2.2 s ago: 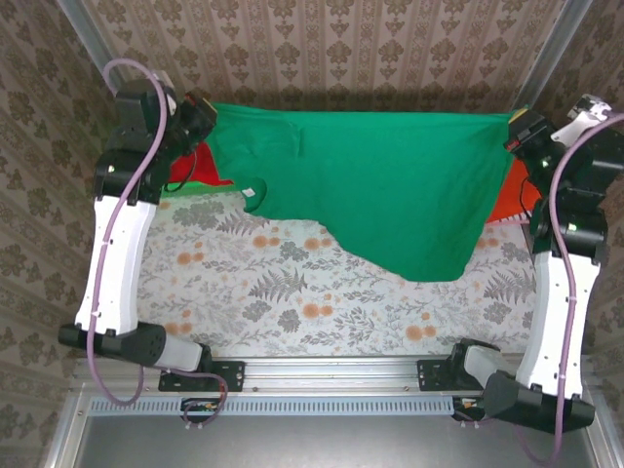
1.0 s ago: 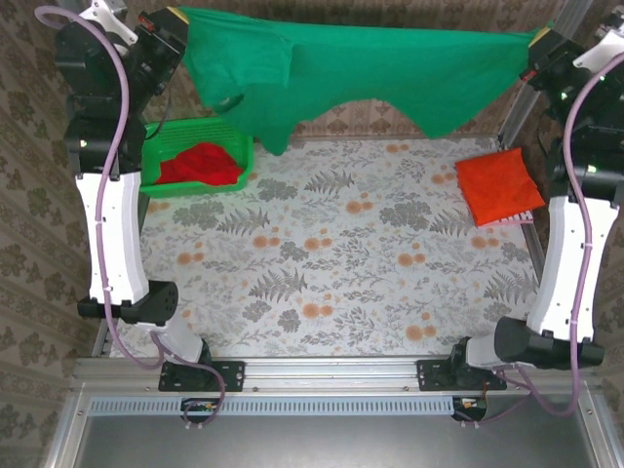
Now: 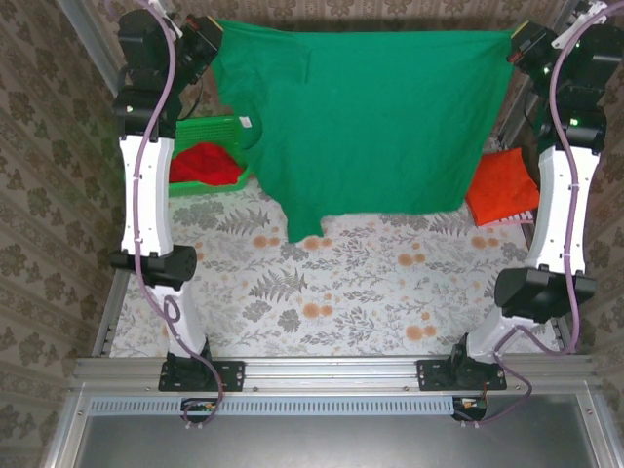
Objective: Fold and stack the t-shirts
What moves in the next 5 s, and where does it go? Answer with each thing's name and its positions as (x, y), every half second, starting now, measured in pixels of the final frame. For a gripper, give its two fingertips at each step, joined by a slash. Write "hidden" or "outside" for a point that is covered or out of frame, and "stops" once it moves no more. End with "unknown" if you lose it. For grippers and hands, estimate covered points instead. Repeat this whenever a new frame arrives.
green t-shirt: (361, 119) (349, 104) (353, 182) (353, 220) (351, 225) (349, 232) (348, 235) (349, 232) (350, 225) stops
robot's left gripper: (214, 26)/(214, 26) (203, 36)/(203, 35) (244, 195)/(244, 195) (248, 259)/(248, 259) (241, 274)/(241, 273) (231, 299)/(244, 277) (253, 226)/(278, 207) (271, 208)/(295, 192) (273, 196)/(297, 181) (281, 188)/(309, 175) (246, 248)/(278, 239)
robot's right gripper: (526, 28)/(526, 28) (533, 19)/(533, 19) (475, 191)/(475, 191) (450, 283)/(450, 283) (456, 280)/(456, 281) (451, 269)/(469, 290) (419, 222)/(442, 236) (413, 211)/(434, 225) (415, 190)/(434, 205) (423, 192)/(444, 207) (434, 225)/(456, 241)

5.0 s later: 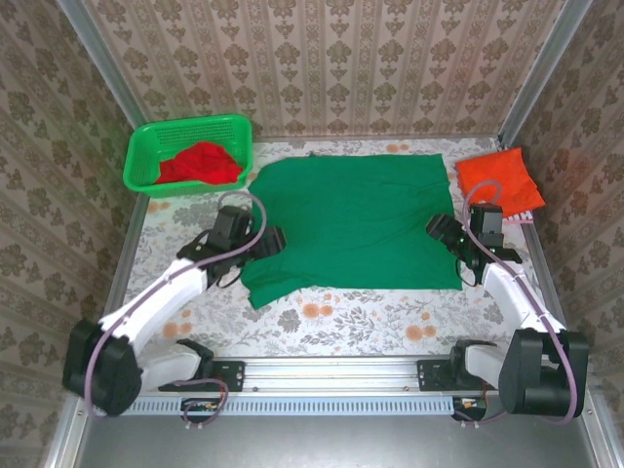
robot's left gripper: (247, 247)/(278, 238) (245, 295)/(263, 288) (254, 295)/(267, 290) (253, 305)/(264, 300) (258, 304)/(260, 302) (259, 301)/(259, 301) (257, 291)/(257, 291) (256, 289)/(256, 289) (255, 289)/(256, 289) (256, 288)/(256, 288) (253, 261)/(253, 261)
robot's right gripper: (434, 225)/(456, 241) (433, 229)/(455, 244) (432, 230)/(454, 245) (431, 230)/(453, 245) (431, 228)/(453, 243) (437, 234)/(460, 251) (451, 275)/(463, 289) (447, 274)/(455, 284) (453, 274)/(463, 286) (457, 282)/(457, 282) (463, 281)/(463, 281)

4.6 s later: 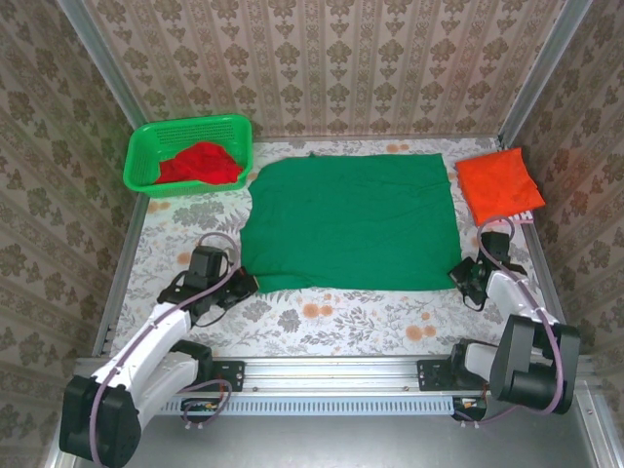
green t-shirt: (350, 222) (352, 216) (353, 210) (354, 207) (355, 204) (355, 202) (354, 201) (353, 200) (353, 200) (353, 200) (354, 209)
robot's left gripper: (256, 285)/(256, 285) (252, 256)/(252, 256) (254, 233)/(254, 233) (263, 206)/(263, 206) (259, 198)/(259, 198) (258, 197)/(258, 197) (259, 195)/(259, 195) (257, 194)/(257, 194) (253, 193)/(268, 188) (264, 213)/(288, 206) (257, 235)/(281, 227)
robot's right gripper: (458, 282)/(458, 282) (464, 276)/(464, 276) (465, 258)/(465, 258) (467, 241)/(467, 242) (465, 240)/(466, 240) (462, 229)/(462, 229) (459, 222)/(459, 222) (454, 216)/(454, 216) (445, 203)/(462, 218) (414, 215)/(434, 228) (422, 230)/(440, 245)

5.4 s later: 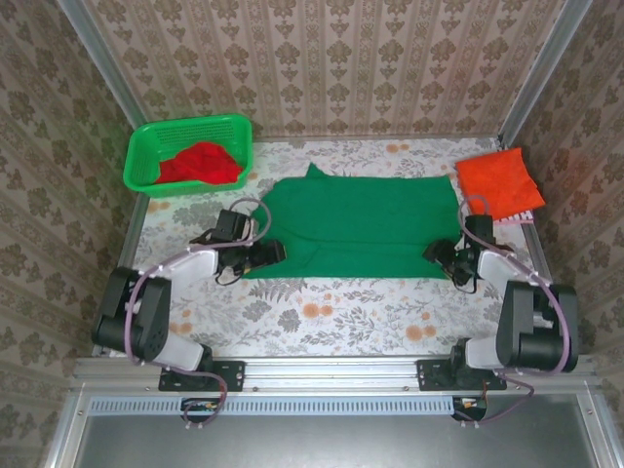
green t-shirt: (356, 227) (361, 237) (361, 237) (361, 254) stops
robot's left gripper: (255, 264)/(280, 255) (252, 223)/(281, 216) (273, 233)/(300, 227) (269, 261)/(296, 253) (243, 204)/(268, 201) (258, 210)/(270, 211) (264, 209)/(275, 211) (264, 212)/(276, 214) (264, 207)/(278, 209) (292, 180)/(305, 183) (310, 197)/(311, 197)
robot's right gripper: (428, 257)/(445, 272) (427, 242)/(446, 256) (412, 237)/(432, 250) (415, 253)/(436, 265) (408, 217)/(428, 229) (401, 218)/(421, 229) (402, 222)/(422, 233) stops

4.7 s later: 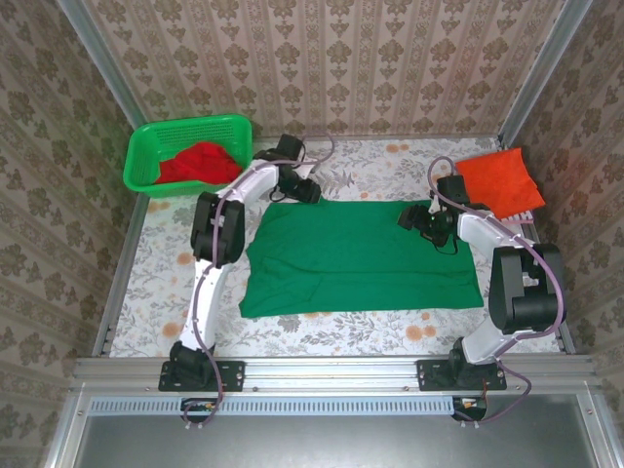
green t-shirt: (361, 257) (361, 256) (355, 243) (352, 235) (352, 236) (356, 238) (367, 241) stops
robot's left gripper: (304, 196)/(315, 199) (310, 190)/(310, 190) (312, 171)/(312, 171) (294, 160)/(319, 178) (272, 203)/(290, 206) (286, 229)/(305, 230) (274, 186)/(294, 186) (289, 185)/(300, 188) (290, 190)/(300, 194) (295, 193)/(296, 193) (298, 179)/(298, 179)
robot's right gripper: (403, 223)/(423, 234) (403, 223)/(423, 234) (403, 223)/(423, 234) (402, 225)/(422, 236) (398, 222)/(417, 233) (409, 240)/(429, 251) (431, 239)/(450, 254) (430, 239)/(449, 254) (429, 238)/(448, 253) (429, 237)/(447, 252) (433, 233)/(451, 248)

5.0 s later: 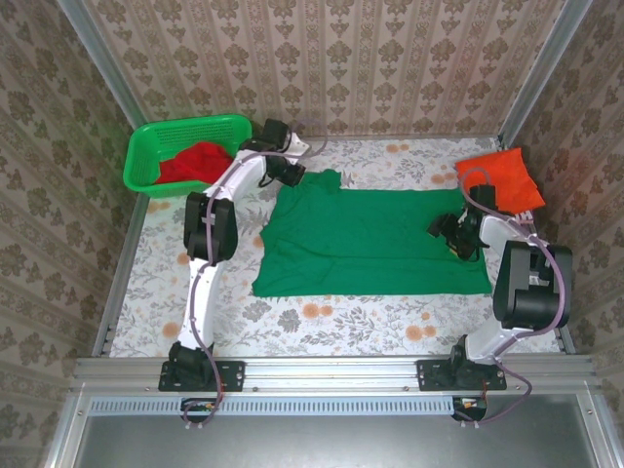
green t-shirt: (371, 240) (369, 239) (368, 239) (367, 238) (367, 238) (367, 238) (368, 237) (369, 247) (369, 255) stops
robot's left gripper: (298, 179)/(298, 179) (290, 183)/(291, 183) (287, 184)/(287, 184) (289, 184)/(289, 184) (288, 183)/(289, 183) (289, 169)/(289, 169) (290, 181)/(290, 181) (285, 205)/(285, 205) (283, 222)/(283, 222) (281, 238)/(281, 239) (278, 235)/(278, 236)
robot's right gripper: (432, 233)/(451, 248) (458, 193)/(473, 204) (442, 182)/(455, 190) (445, 179)/(457, 186) (451, 187)/(452, 187) (457, 186)/(457, 186) (464, 193)/(464, 193) (469, 214)/(469, 214) (474, 228)/(474, 228) (478, 231)/(478, 231) (475, 239)/(475, 239)

